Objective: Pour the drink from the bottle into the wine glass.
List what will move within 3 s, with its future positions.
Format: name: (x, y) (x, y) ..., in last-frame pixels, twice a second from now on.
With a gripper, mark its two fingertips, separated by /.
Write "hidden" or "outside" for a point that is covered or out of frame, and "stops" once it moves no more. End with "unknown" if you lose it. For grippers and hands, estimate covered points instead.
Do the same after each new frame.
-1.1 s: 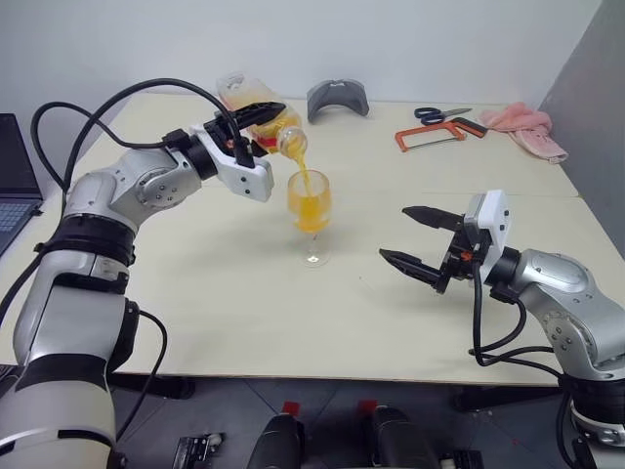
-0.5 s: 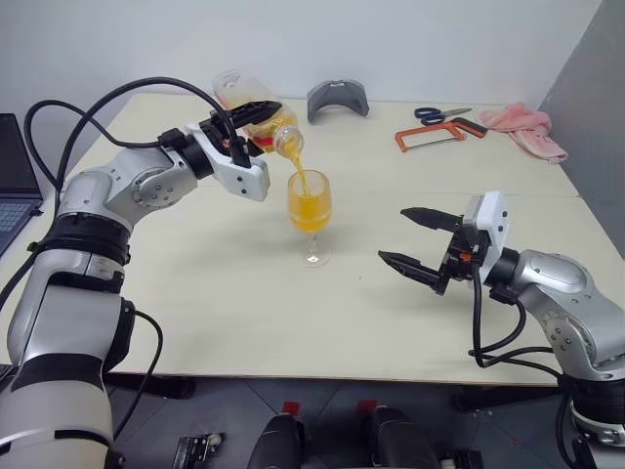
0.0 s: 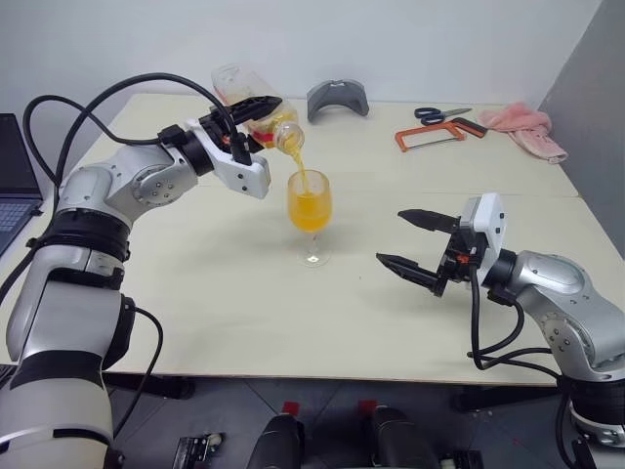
clear plastic juice bottle: (256, 107) (258, 106) (259, 109) (260, 114) (212, 148) (186, 191) (176, 208)
left gripper: (282, 100)/(271, 131) (284, 99)/(272, 131) (274, 96)/(275, 127) (256, 93)/(279, 121) (196, 133)/(236, 144) (166, 177)/(210, 184) (147, 202)/(203, 207)
right gripper: (397, 214)/(376, 255) (396, 215)/(374, 256) (392, 211)/(370, 253) (386, 203)/(363, 249) (360, 213)/(339, 261) (338, 219)/(319, 267) (332, 229)/(315, 277)

